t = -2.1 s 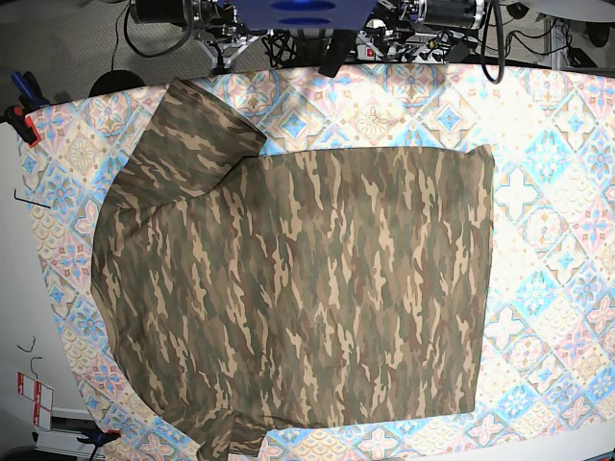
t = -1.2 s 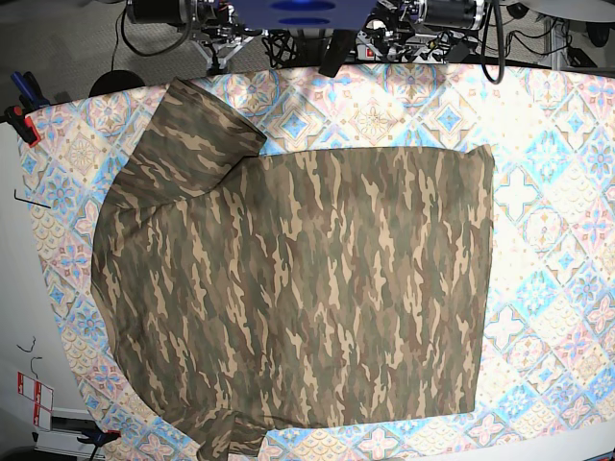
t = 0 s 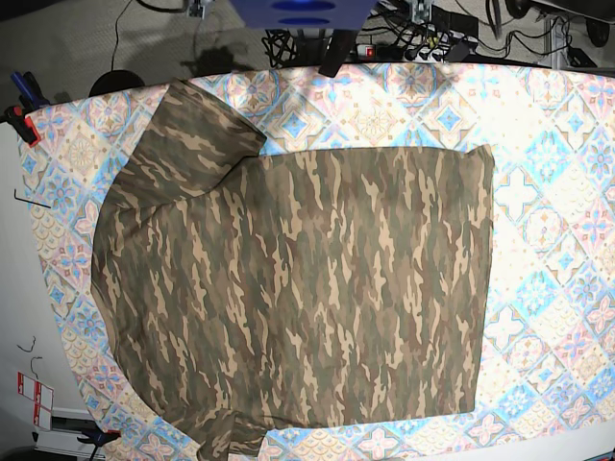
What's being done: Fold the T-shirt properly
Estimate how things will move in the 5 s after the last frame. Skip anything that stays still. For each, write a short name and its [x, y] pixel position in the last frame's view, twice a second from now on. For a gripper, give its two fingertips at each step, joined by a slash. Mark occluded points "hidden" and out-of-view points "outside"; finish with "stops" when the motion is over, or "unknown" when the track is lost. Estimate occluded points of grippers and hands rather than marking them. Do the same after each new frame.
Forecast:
robot's left gripper: [413, 4]/[412, 4] [435, 14]/[433, 14] [461, 42]/[459, 42] [474, 105]/[472, 105] [498, 141]/[489, 140] [536, 168]/[523, 165] [549, 172]/[535, 169] [552, 170]/[538, 167] [554, 168]/[540, 165] [540, 164]/[522, 159] [507, 162]/[489, 157]
robot's right gripper: outside outside [184, 4]/[184, 4] [151, 47]/[151, 47] [128, 109]/[126, 109] [124, 150]/[103, 141] [165, 136]/[147, 128] [179, 129]/[162, 121] [211, 124]/[195, 117] [210, 120]/[193, 113] [208, 119]/[191, 112]

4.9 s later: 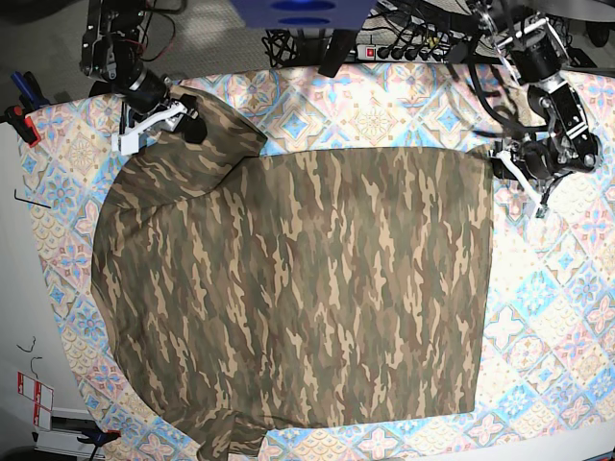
camouflage T-shirt: [286, 278] [286, 278] [286, 277] [286, 276] [286, 276] [286, 276] [286, 276] [285, 277] [284, 278] [301, 255] [313, 245]
robot's left gripper: [524, 160]/[506, 156] [494, 159]/[475, 155] [491, 143]/[471, 137] [518, 145]/[497, 139] [509, 150]/[490, 146] [529, 138]/[510, 136] [462, 159]/[444, 157] [449, 151]/[441, 149] [459, 154]/[458, 154] [480, 125]/[479, 124] [494, 112]/[492, 112]
robot's right gripper: [208, 119]/[191, 113] [208, 118]/[191, 112] [207, 118]/[190, 112] [206, 118]/[190, 112] [209, 112]/[190, 110] [209, 113]/[190, 110] [210, 112]/[191, 110] [198, 112]/[193, 112] [196, 118]/[195, 118] [185, 102]/[184, 102] [162, 118]/[161, 118]

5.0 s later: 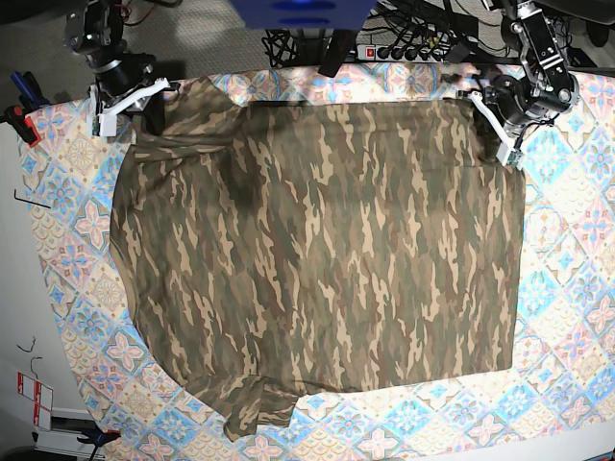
camouflage T-shirt: [313, 245] [317, 268] [318, 283] [317, 292] [318, 295] stops
robot's left gripper: [494, 114]/[493, 113] [522, 151]/[521, 151] [519, 179]/[517, 179] [531, 213]/[529, 213] [506, 212]/[505, 212] [508, 214]/[507, 214] [524, 221]/[497, 219] [554, 230]/[528, 239] [564, 229]/[539, 237] [590, 203]/[563, 206] [546, 211]/[521, 216]
robot's right gripper: [162, 120]/[161, 120] [162, 158]/[161, 158] [132, 216]/[131, 216] [134, 235]/[133, 235] [133, 258]/[133, 258] [149, 303]/[149, 303] [172, 315]/[156, 325] [194, 338]/[179, 352] [154, 355]/[121, 367] [145, 292]/[103, 303] [132, 251]/[91, 255]

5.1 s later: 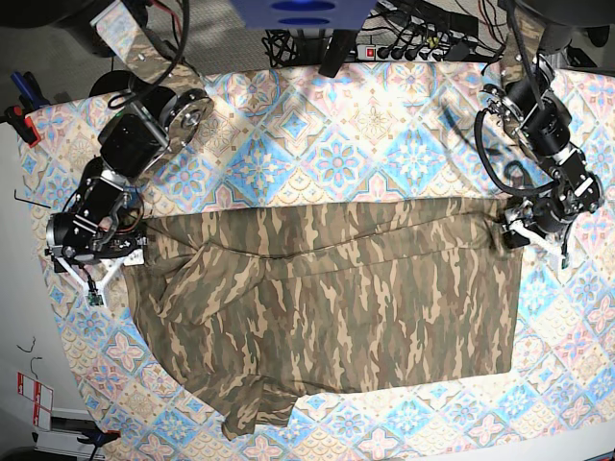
camouflage T-shirt: [319, 299] [319, 299] [319, 299] [319, 299] [319, 299] [313, 291] [302, 264] [291, 232] [305, 211] stops
robot's left gripper: [537, 219]/[513, 224] [530, 225]/[504, 227] [530, 225]/[504, 227] [527, 225]/[501, 227] [495, 229]/[492, 229] [489, 210]/[486, 209] [506, 173]/[504, 173] [500, 153]/[498, 153] [508, 124]/[505, 123] [508, 124]/[505, 123] [540, 132]/[516, 126]
robot's right gripper: [126, 243]/[85, 246] [115, 212]/[75, 208] [125, 223]/[90, 214] [151, 247]/[119, 236] [141, 230]/[138, 229] [125, 214]/[122, 214] [96, 181]/[93, 180] [71, 140]/[68, 139] [56, 125]/[54, 124] [65, 122]/[62, 122] [44, 175]/[33, 177]

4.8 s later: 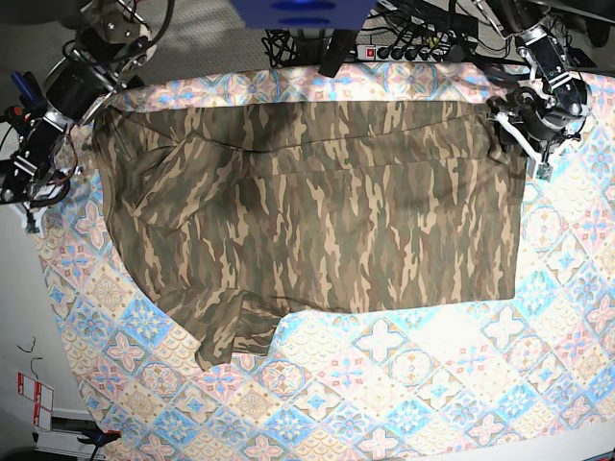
robot's left gripper: [534, 129]/[512, 124] [552, 131]/[526, 126] [561, 169]/[534, 168] [560, 171]/[534, 170] [570, 178]/[545, 177] [590, 206]/[565, 206] [553, 250]/[532, 252] [538, 266]/[517, 267] [529, 242]/[509, 244] [489, 252]/[468, 252] [440, 259]/[433, 258]
robot's right gripper: [43, 160]/[40, 161] [40, 194]/[15, 197] [61, 249]/[32, 256] [142, 287]/[116, 293] [142, 271]/[117, 272] [189, 260]/[166, 261] [195, 258]/[172, 260] [194, 257]/[171, 259] [192, 255]/[170, 257] [192, 255]/[169, 257] [180, 253]/[175, 254]

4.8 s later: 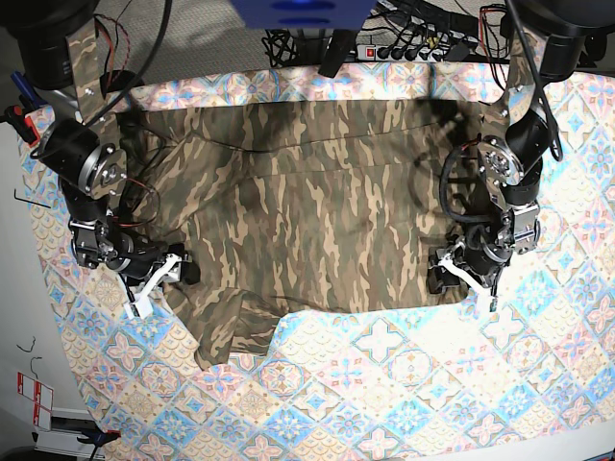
camouflage T-shirt: [303, 210] [301, 208] [299, 202] [299, 193] [301, 190] [301, 179] [300, 166] [291, 148] [284, 135] stops
robot's left gripper: [449, 264]/[428, 263] [446, 254]/[443, 253] [466, 252]/[463, 252] [504, 232]/[501, 231] [532, 246]/[529, 245] [538, 227]/[534, 225] [543, 198]/[539, 197] [538, 166]/[535, 164] [524, 142]/[517, 138] [541, 140]/[521, 132] [553, 144]/[532, 136]
robot's right gripper: [192, 255]/[170, 257] [178, 254]/[176, 254] [150, 258]/[149, 258] [141, 246]/[139, 246] [125, 247]/[123, 247] [115, 223]/[113, 223] [106, 196]/[104, 196] [86, 156]/[84, 156] [94, 120]/[82, 123] [89, 133]/[51, 140] [88, 133]/[50, 140]

